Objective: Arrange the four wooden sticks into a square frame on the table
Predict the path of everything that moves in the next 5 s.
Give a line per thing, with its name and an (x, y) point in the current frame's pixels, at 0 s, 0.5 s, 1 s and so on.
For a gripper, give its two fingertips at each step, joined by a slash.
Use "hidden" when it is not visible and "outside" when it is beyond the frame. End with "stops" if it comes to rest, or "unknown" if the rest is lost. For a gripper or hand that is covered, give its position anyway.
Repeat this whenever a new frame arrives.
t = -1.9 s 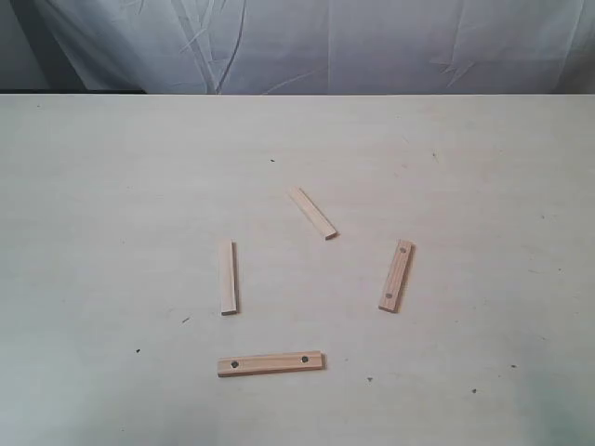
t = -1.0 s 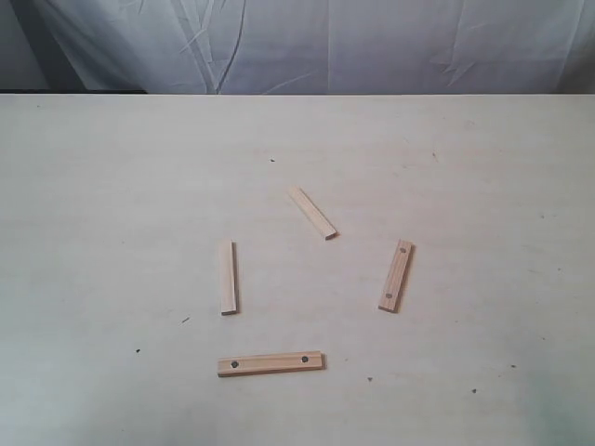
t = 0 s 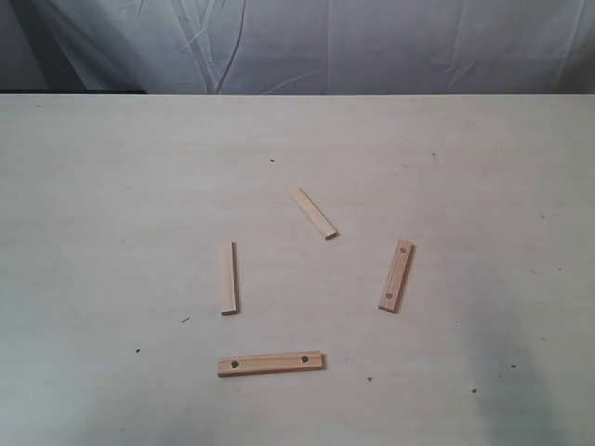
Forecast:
plain wooden stick: (312, 213) (312, 213) (312, 213) (318, 214) (324, 215) stops
wooden stick with two dots: (396, 276) (396, 276) (396, 276) (396, 276) (396, 276) (396, 276) (396, 276) (395, 276) (389, 268) (368, 226) (363, 226)
robot's right gripper: outside (376, 144)/(377, 144) (291, 204)/(315, 191) (314, 227)/(324, 218) (332, 223)/(332, 210) (334, 188)/(349, 176) (381, 230)/(406, 228) (383, 276)/(407, 282) (388, 276)/(406, 280) (358, 215)/(375, 215) (355, 232)/(371, 231)

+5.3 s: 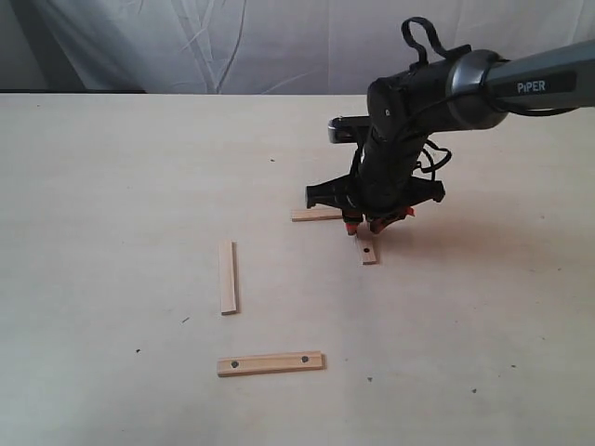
plain wooden stick: (228, 278) (228, 278) (228, 278) (228, 278) (228, 278) (228, 278) (228, 277) (258, 224) (299, 235) (304, 240) (305, 243)
robot's left gripper: outside outside outside outside (205, 245)/(206, 245) (217, 272)/(244, 275) (225, 277)/(242, 279) (253, 225)/(270, 224) (294, 235)/(310, 231) (302, 234)/(318, 230) (301, 244)/(317, 239)
robot's right gripper: (351, 231)/(377, 230) (436, 208)/(437, 208) (471, 198)/(471, 198) (471, 196)/(471, 196) (465, 183)/(465, 183) (464, 182)/(464, 182) (464, 180)/(464, 180) (470, 178)/(470, 178) (501, 156)/(501, 156) (494, 154)/(494, 154) (493, 155)/(493, 155)

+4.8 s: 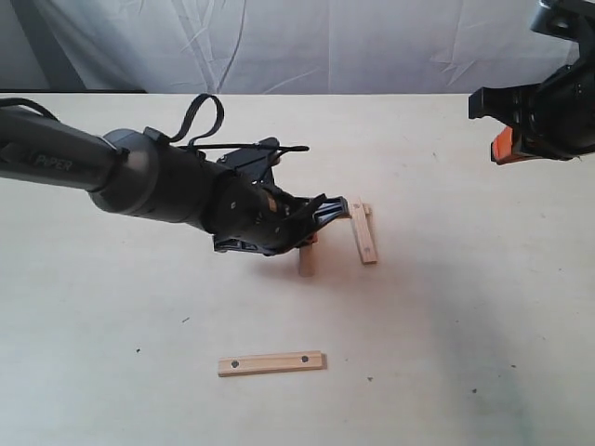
wooden stick with two dots: (271, 363) (271, 363) (271, 363) (271, 363) (267, 358) (265, 356) (273, 358) (337, 256) (340, 244) (338, 250) (338, 252)
robot's left gripper: (301, 240)/(317, 236) (295, 245)/(324, 236) (157, 162)/(159, 162) (102, 114)/(103, 114) (108, 114)/(108, 114) (108, 112)/(109, 112) (109, 109)/(109, 109) (109, 107)/(110, 107) (111, 103)/(111, 103) (112, 99)/(112, 99) (113, 98)/(114, 98)
robot's right gripper: (493, 155)/(493, 155) (493, 155)/(493, 155) (426, 190)/(426, 190) (285, 358)/(287, 354) (260, 396)/(265, 359) (252, 371)/(257, 335) (266, 379)/(268, 358) (334, 252)/(333, 233) (338, 258)/(335, 242) (336, 263)/(334, 247) (332, 249)/(332, 218)

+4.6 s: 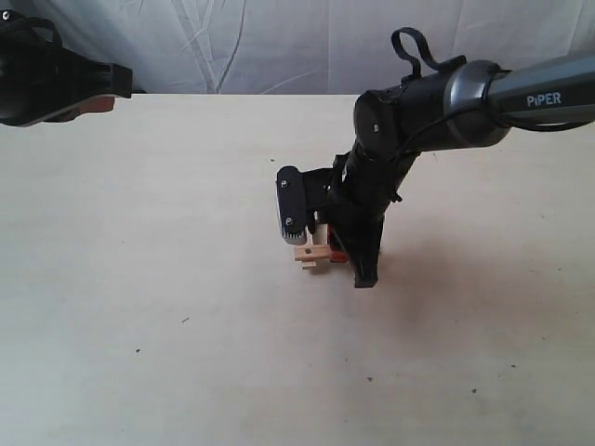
robot's left gripper: (112, 98)/(113, 98) (113, 97)/(114, 97) (100, 137)/(100, 137) outside outside outside outside outside outside outside outside
robot's right gripper: (336, 263)/(334, 247) (332, 226)/(339, 198) (478, 175)/(478, 175) outside outside outside outside outside stops

